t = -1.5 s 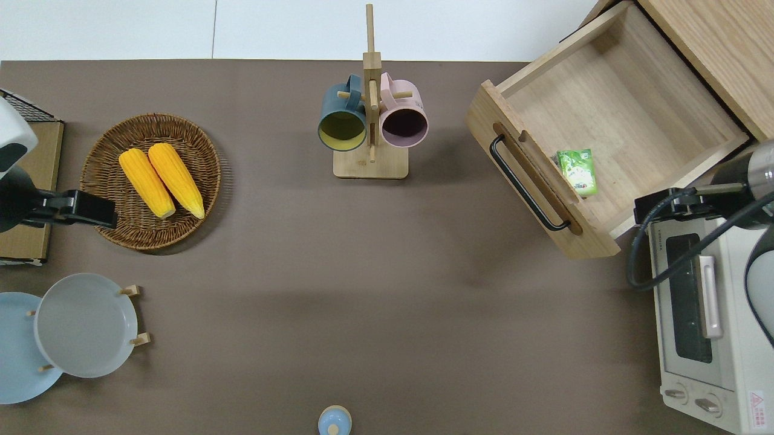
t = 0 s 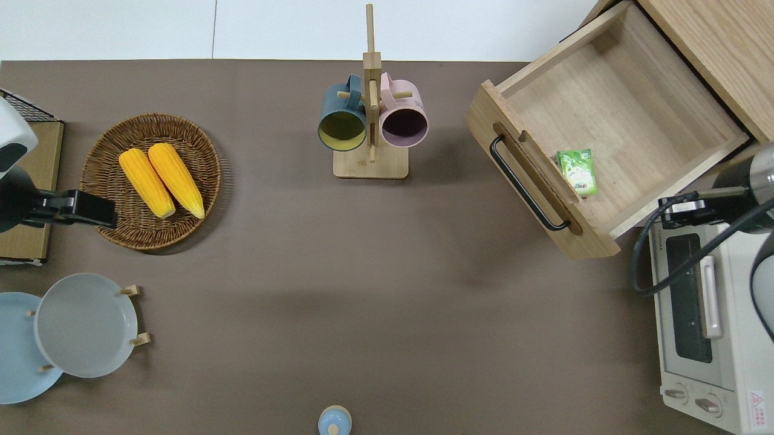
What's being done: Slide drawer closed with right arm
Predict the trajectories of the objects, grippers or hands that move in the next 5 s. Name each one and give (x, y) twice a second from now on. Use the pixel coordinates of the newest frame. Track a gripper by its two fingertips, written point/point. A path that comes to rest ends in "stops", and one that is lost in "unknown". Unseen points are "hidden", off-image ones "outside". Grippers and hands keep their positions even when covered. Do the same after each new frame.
wooden drawer with black handle: (607, 130) (607, 130) (607, 130) (607, 130) (607, 130) (607, 130) (607, 130) (608, 130) (615, 124) (628, 115) (652, 98)
right gripper: (659, 203)/(660, 220) (633, 213)/(635, 228) (554, 230)/(556, 243) (483, 246)/(487, 257) (476, 231)/(482, 242) (487, 211)/(494, 220) (503, 195)/(510, 204) (519, 180)/(526, 189) (534, 174)/(541, 183) (554, 165)/(561, 174) (578, 146)/(585, 156)

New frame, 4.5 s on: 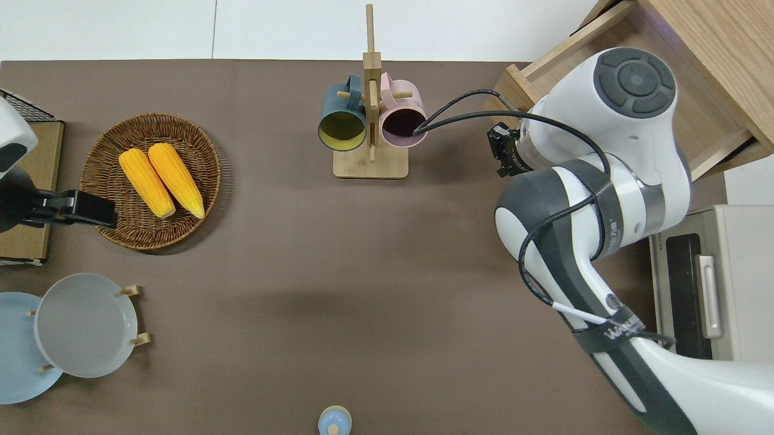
wooden drawer with black handle: (630, 114) (653, 97) (677, 80) (694, 68) (711, 56) (725, 45) (731, 41) stops
right gripper: (556, 163)/(564, 173) (580, 145)/(587, 155) (606, 127)/(613, 137) (625, 115)/(633, 124) (645, 103)/(652, 112) (661, 92)/(669, 102) (667, 89)/(674, 99) (668, 88)/(675, 98) (653, 97)/(660, 107) (629, 117)/(636, 127) (627, 139)/(634, 149)

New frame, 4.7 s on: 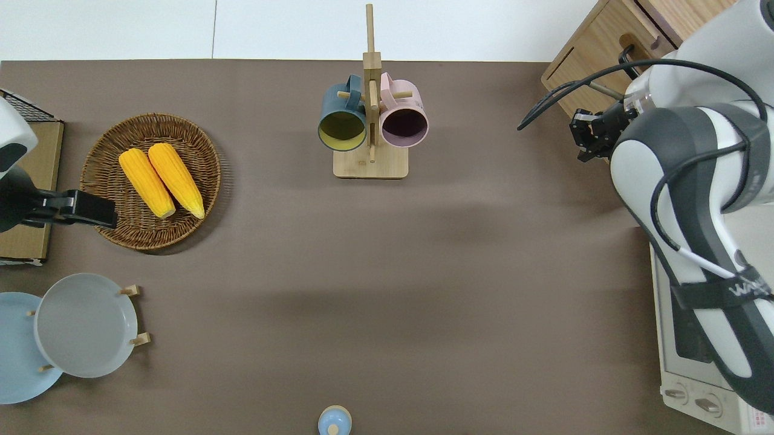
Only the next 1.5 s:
right gripper: (620, 124)/(628, 134) (630, 146)/(637, 156) (640, 167)/(646, 179) (647, 181)/(652, 193)

